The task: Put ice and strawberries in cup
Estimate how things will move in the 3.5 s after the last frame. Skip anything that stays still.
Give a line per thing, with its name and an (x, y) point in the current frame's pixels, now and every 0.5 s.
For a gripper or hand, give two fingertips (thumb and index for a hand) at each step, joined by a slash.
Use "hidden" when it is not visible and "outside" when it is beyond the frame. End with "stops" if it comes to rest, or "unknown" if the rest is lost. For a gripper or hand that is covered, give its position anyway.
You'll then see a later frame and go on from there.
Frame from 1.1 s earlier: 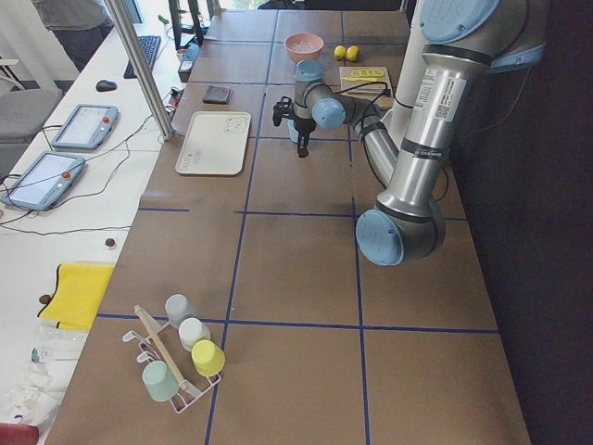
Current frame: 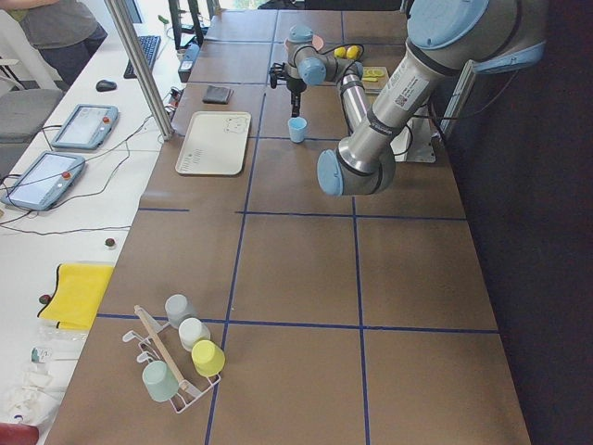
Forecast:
human hand on the left: outside (53, 65)/(51, 73) (46, 58)/(46, 67) (34, 47)/(37, 57) (25, 38)/(30, 49) (29, 43)/(34, 53) (33, 49)/(37, 57) (36, 53)/(40, 60)
human hand on the right: outside (96, 10)/(103, 9) (100, 15)/(105, 15) (105, 23)/(109, 25) (109, 30)/(113, 33) stops
robot's left gripper: (295, 117)/(295, 112) (300, 116)/(300, 111) (301, 117)/(301, 106) (299, 130)/(300, 116) (271, 161)/(280, 144) (243, 223)/(257, 201) (257, 283)/(268, 253) (268, 309)/(275, 276)

